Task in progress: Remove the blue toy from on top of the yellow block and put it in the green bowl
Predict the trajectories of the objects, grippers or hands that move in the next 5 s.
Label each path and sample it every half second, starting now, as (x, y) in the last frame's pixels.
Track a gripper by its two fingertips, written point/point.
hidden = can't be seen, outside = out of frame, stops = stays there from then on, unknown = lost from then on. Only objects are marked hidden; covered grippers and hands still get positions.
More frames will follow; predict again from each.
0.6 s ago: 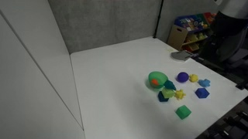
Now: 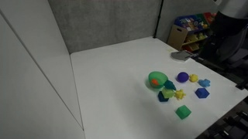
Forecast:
teal blue toy: (170, 85) (170, 85) (170, 85) (170, 85) (170, 85) (170, 85) (168, 81) (165, 81) (163, 81) stops
gripper: (209, 49)/(199, 61) (197, 48)/(187, 58) (187, 63)/(178, 72) (180, 74)/(172, 81) (176, 78)/(167, 85) (173, 83)/(167, 89) (170, 78)/(165, 82) (172, 66)/(167, 69) (175, 62)/(165, 68) (176, 62)/(166, 68) (182, 55)/(171, 60)

